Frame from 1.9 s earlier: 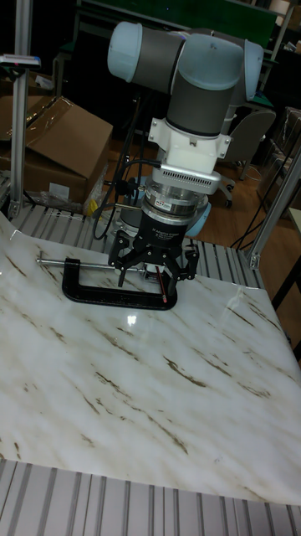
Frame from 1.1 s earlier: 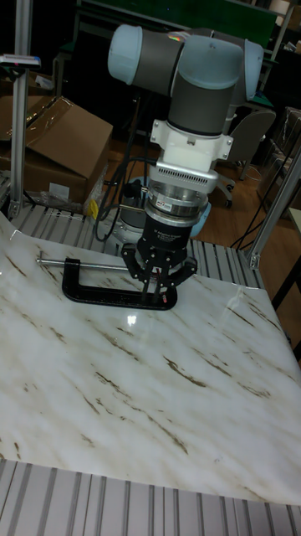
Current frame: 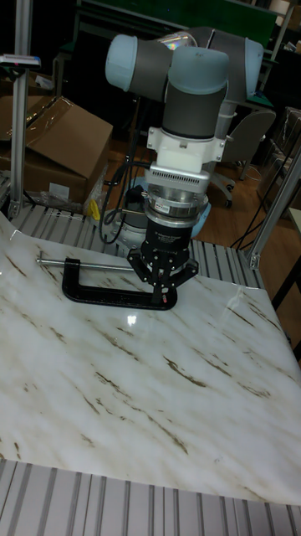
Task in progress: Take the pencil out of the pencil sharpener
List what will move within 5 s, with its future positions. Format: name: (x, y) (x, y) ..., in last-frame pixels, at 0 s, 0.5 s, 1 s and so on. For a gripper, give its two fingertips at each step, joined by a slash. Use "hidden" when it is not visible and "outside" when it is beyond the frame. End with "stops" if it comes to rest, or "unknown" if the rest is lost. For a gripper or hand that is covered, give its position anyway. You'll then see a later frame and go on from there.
black two-finger gripper: (155, 302)/(159, 303) (155, 299)/(159, 300) (155, 296)/(159, 296) (161, 289)/(165, 290) (167, 284)/(171, 284) (168, 278)/(177, 279) (167, 275)/(178, 276) (162, 273)/(175, 274) (158, 273)/(169, 275) (157, 271)/(168, 273) (158, 276)/(169, 278)

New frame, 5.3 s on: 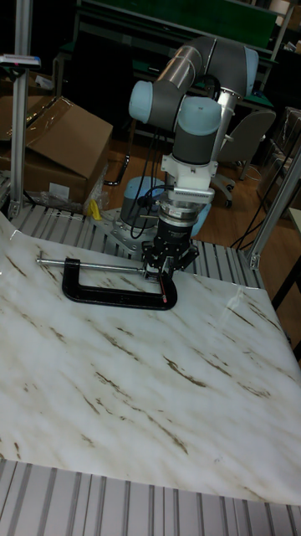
red pencil with eraser: (160, 281) (160, 281) (160, 281) (160, 281) (160, 281) (161, 283) (162, 285) (163, 287) (161, 291) (158, 295) (155, 293)
black two-finger gripper: (158, 280)/(169, 282) (157, 283)/(168, 285) (156, 285)/(167, 286) (157, 286)/(166, 287) (159, 288)/(165, 289) (161, 290)/(166, 290) (162, 292)/(167, 293) (163, 295)/(169, 295) (163, 300)/(169, 300) (163, 305)/(168, 305) (159, 301)/(164, 301)

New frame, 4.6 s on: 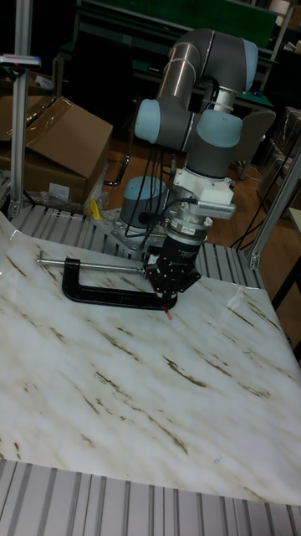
red pencil with eraser: (158, 295) (155, 292) (151, 288) (150, 306) (149, 321) (151, 322) (152, 322) (158, 312) (168, 295) (176, 282) (177, 281)
black two-finger gripper: (163, 305)/(168, 305) (158, 300)/(163, 300) (153, 295)/(159, 296) (151, 313)/(156, 314) (149, 328)/(155, 328) (151, 329)/(157, 329) (152, 330)/(158, 330) (159, 321)/(165, 321) (168, 304)/(175, 305) (176, 291)/(183, 292) (179, 291)/(185, 292)

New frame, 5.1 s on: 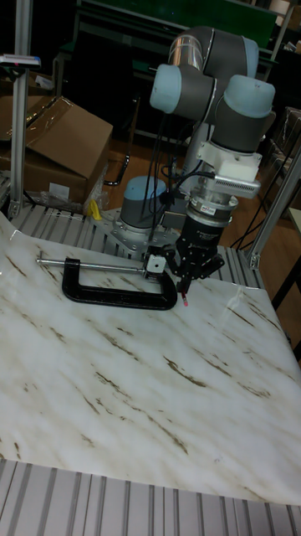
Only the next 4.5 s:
red pencil with eraser: (178, 281) (176, 307) (174, 334) (163, 345) (148, 352) (136, 362) (121, 374) (116, 379) (114, 382) (111, 385)
black two-finger gripper: (179, 291)/(186, 292) (176, 317)/(183, 318) (173, 343)/(180, 344) (160, 354)/(167, 355) (144, 360)/(151, 362) (132, 370)/(139, 371) (117, 382)/(124, 383) (112, 381)/(118, 382) (109, 376)/(116, 378) (106, 372)/(113, 373)

